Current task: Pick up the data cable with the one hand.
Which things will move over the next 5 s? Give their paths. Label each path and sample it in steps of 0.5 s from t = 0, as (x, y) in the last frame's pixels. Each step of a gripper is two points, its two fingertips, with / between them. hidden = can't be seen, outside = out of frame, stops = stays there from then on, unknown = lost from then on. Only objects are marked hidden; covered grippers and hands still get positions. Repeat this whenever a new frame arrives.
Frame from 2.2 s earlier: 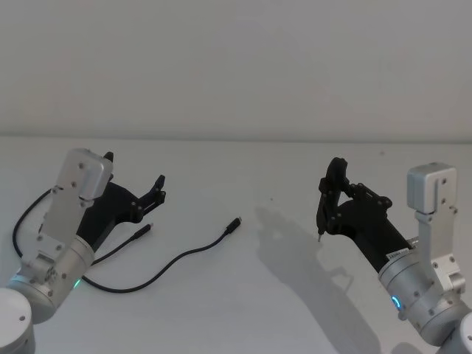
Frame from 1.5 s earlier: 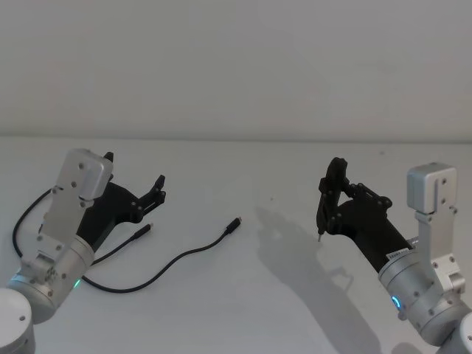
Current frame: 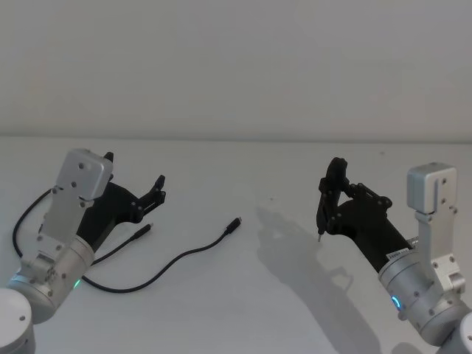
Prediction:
black screwdriver: (330, 196) (327, 194) (294, 178) (262, 158) (251, 140) (252, 132) (253, 134) (253, 137) (252, 139) (255, 139) (256, 140)
left gripper: (110, 153)/(162, 176) (117, 151)/(169, 175) (150, 160)/(196, 190) (173, 183)/(212, 219) (170, 220)/(201, 262) (167, 238)/(194, 281) (184, 233)/(212, 272) (188, 232)/(219, 264) (182, 233)/(213, 264) (182, 231)/(212, 265) (175, 235)/(205, 269)
right gripper: (324, 181)/(343, 178) (320, 178)/(340, 175) (287, 162)/(306, 159) (255, 142)/(274, 139) (243, 125)/(263, 121) (244, 117)/(264, 113) (246, 119)/(266, 115) (246, 122)/(265, 118) (245, 123)/(265, 120) (248, 123)/(267, 120) (250, 124)/(269, 121)

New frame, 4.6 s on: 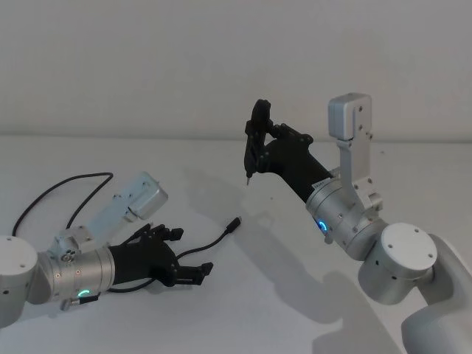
black screwdriver: (255, 139) (257, 140) (258, 141) (258, 141) (258, 141) (257, 144) (256, 152) (254, 159) (251, 165) (248, 170) (244, 175)
left gripper: (182, 231)/(212, 265) (173, 236)/(203, 270) (175, 241)/(198, 267) (176, 244)/(195, 265) (177, 245)/(193, 264) (177, 247)/(191, 263) (178, 249)/(189, 261) (179, 250)/(187, 260) (179, 251)/(186, 259) stops
right gripper: (249, 123)/(268, 120) (251, 124)/(270, 121) (251, 125)/(271, 122) (251, 125)/(271, 122) (251, 125)/(271, 122) (251, 128)/(270, 125) (249, 135)/(268, 132) (247, 143)/(266, 140) (244, 149)/(263, 146) (241, 154)/(260, 150) (237, 159)/(256, 155)

